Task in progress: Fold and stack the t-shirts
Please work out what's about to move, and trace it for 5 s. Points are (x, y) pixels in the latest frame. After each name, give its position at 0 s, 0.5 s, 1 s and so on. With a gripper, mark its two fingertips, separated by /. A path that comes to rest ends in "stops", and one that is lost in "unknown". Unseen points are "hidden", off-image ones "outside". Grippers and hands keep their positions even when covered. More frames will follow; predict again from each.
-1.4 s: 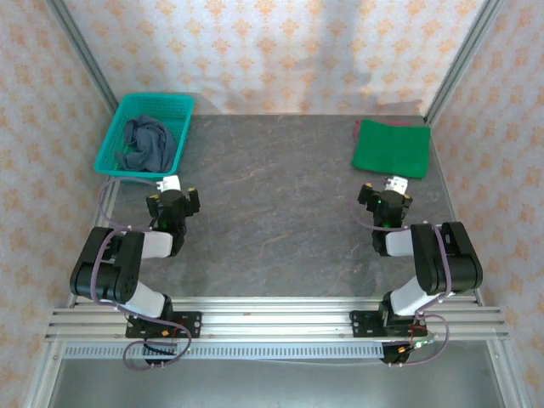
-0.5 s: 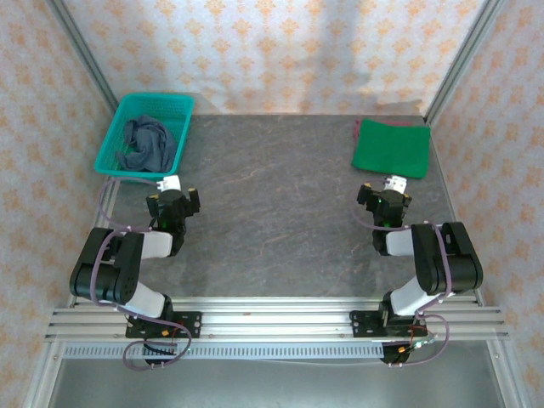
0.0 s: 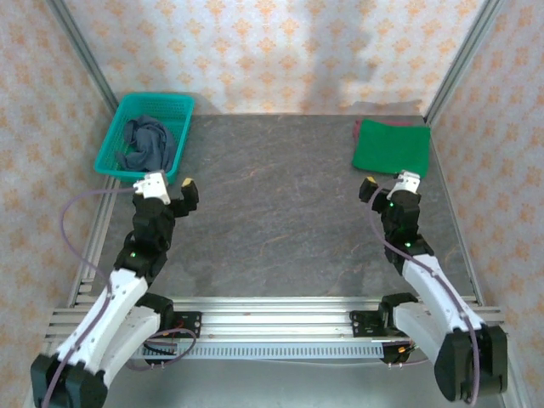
blue-gray t-shirt: (148, 145) (148, 145) (149, 146) (150, 146) (167, 109) (184, 71) (244, 117) (274, 189) stops
robot's left gripper: (152, 186)/(186, 180) (127, 150)/(162, 137) (132, 146)/(161, 136) (144, 159)/(162, 151) (150, 141)/(150, 141) (141, 39)/(141, 39) (234, 50)/(234, 50) (199, 184)/(228, 173) (209, 216)/(235, 206) (213, 213)/(233, 199) (217, 212)/(233, 199)
robot's right gripper: (372, 179)/(402, 188) (336, 170)/(366, 177) (266, 166)/(295, 170) (265, 167)/(294, 172) (288, 159)/(316, 168) (313, 156)/(339, 170) (343, 152)/(366, 169) (329, 194)/(354, 207) (313, 208)/(333, 216) (255, 223)/(273, 225) (256, 229)/(271, 230)

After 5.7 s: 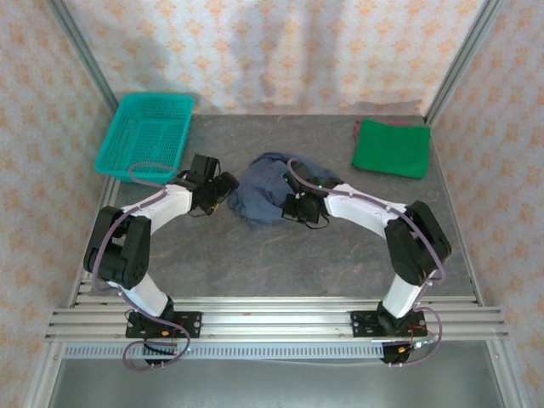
blue-gray t-shirt: (277, 187) (279, 187) (286, 185) (283, 166) (264, 162) (250, 175) (244, 189) (243, 195) (268, 183) (298, 168) (306, 146)
robot's left gripper: (217, 202)/(233, 185) (225, 206)/(235, 195) (241, 198)/(242, 197) (244, 142)/(244, 142) (204, 76)/(204, 76) (218, 68)/(218, 68) (224, 130)/(224, 130) (197, 149)/(197, 149) (191, 152)/(191, 152) (192, 112)/(192, 112) (216, 15)/(216, 15)
robot's right gripper: (291, 216)/(291, 216) (299, 219)/(299, 219) (301, 213)/(301, 213) (314, 162)/(314, 162) (359, 77)/(359, 77) (349, 89)/(358, 99) (308, 189)/(328, 198) (302, 185)/(315, 191) (312, 183)/(312, 183) (385, 101)/(385, 101) (440, 42)/(440, 42)

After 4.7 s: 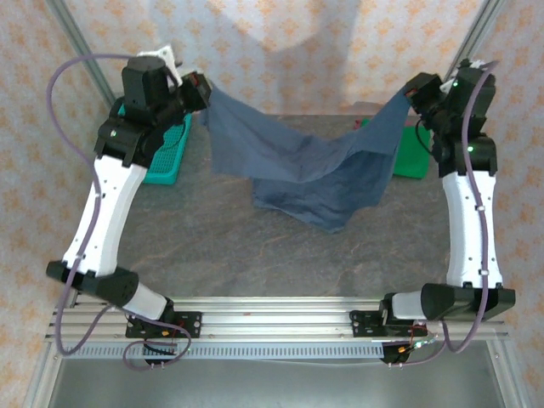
blue-gray t-shirt: (310, 161) (303, 136) (291, 176) (286, 211) (286, 213) (288, 212) (290, 210) (289, 203) (288, 194) (286, 152) (290, 157)
robot's left gripper: (204, 81)/(204, 81) (202, 22)/(202, 22) (194, 158)/(194, 158) (195, 200)/(195, 200) (190, 189)/(212, 178) (189, 255)/(208, 244) (204, 271)/(218, 264) (210, 268)/(215, 265) (205, 205)/(205, 205) (136, 101)/(136, 101) (87, 80)/(87, 80)
robot's right gripper: (413, 80)/(413, 80) (440, 39)/(440, 39) (396, 165)/(396, 165) (386, 198)/(386, 198) (389, 185)/(389, 185) (388, 183)/(388, 183) (387, 184)/(387, 184) (387, 184)/(387, 184) (392, 160)/(392, 160) (450, 70)/(450, 70) (519, 37)/(519, 37)

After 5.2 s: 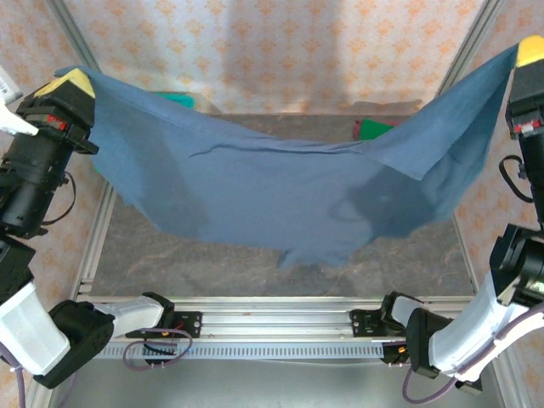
blue-gray t-shirt: (293, 174) (306, 185) (302, 211) (302, 218) (302, 218) (301, 215) (301, 207) (300, 203) stops
robot's left gripper: (82, 70)/(82, 70) (172, 66)/(172, 66) (188, 98)/(217, 89) (175, 136)/(209, 126) (211, 180)/(218, 178) (219, 198)/(220, 198) (213, 177)/(214, 177) (194, 166)/(217, 156) (189, 232)/(210, 222) (189, 238)/(206, 229) (186, 237)/(202, 227)
robot's right gripper: (526, 34)/(526, 34) (427, 26)/(427, 26) (348, 94)/(356, 117) (383, 146)/(403, 169) (376, 211)/(377, 212) (367, 213)/(367, 213) (363, 187)/(363, 188) (371, 207)/(384, 222) (358, 274)/(373, 287) (343, 268)/(356, 279) (337, 252)/(349, 263)

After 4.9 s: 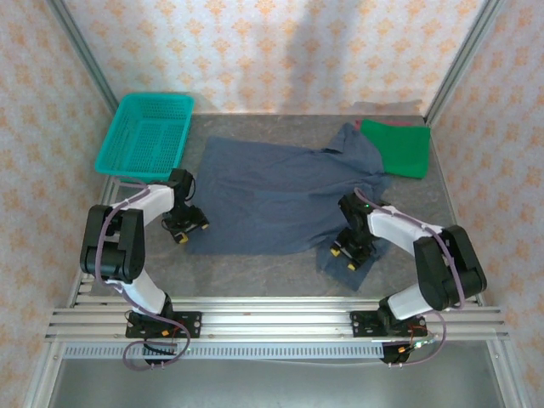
blue-gray t-shirt: (299, 200) (298, 201) (298, 201) (298, 201) (296, 198) (296, 198) (295, 198) (294, 203) (293, 201) (291, 195) (291, 192)
robot's left gripper: (186, 237)/(201, 228) (184, 218)/(203, 204) (182, 220)/(203, 208) (180, 225)/(202, 214) (175, 239)/(195, 229) (182, 254)/(196, 247) (188, 249)/(188, 249) (177, 240)/(177, 240) (181, 223)/(181, 223) (187, 210)/(187, 210) (190, 201)/(190, 201)
robot's right gripper: (338, 255)/(350, 265) (347, 255)/(361, 268) (351, 284)/(363, 294) (349, 287)/(350, 288) (355, 265)/(355, 265) (364, 263)/(364, 263) (371, 254)/(371, 254) (389, 266)/(389, 266) (373, 232)/(373, 232) (373, 202)/(373, 202) (374, 195)/(374, 195)

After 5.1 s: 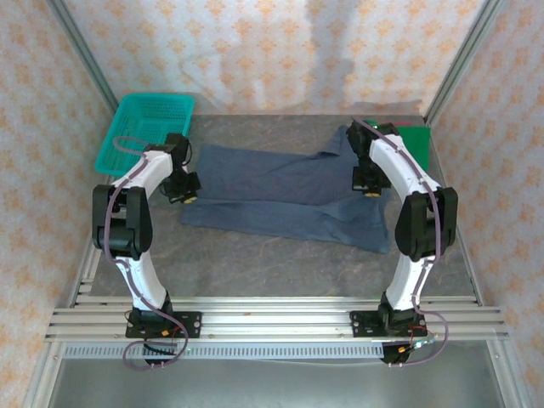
blue-gray t-shirt: (291, 191) (291, 191) (291, 191) (291, 191) (291, 191) (291, 191) (291, 191) (291, 191) (291, 190) (291, 203) (292, 220)
robot's left gripper: (191, 199)/(191, 199) (197, 191)/(217, 184) (207, 216)/(226, 210) (206, 216)/(226, 210) (202, 189)/(227, 181) (194, 194)/(220, 186) (193, 215)/(219, 207) (192, 212)/(218, 204) (207, 207)/(218, 204) (194, 236)/(204, 233) (182, 266)/(196, 259)
robot's right gripper: (374, 195)/(374, 195) (368, 186)/(368, 186) (347, 176)/(356, 177) (343, 186)/(357, 193) (335, 210)/(342, 217) (340, 209)/(340, 209) (328, 177)/(329, 179) (338, 171)/(352, 182) (355, 216)/(357, 219) (361, 232)/(364, 235) (363, 253)/(368, 258)

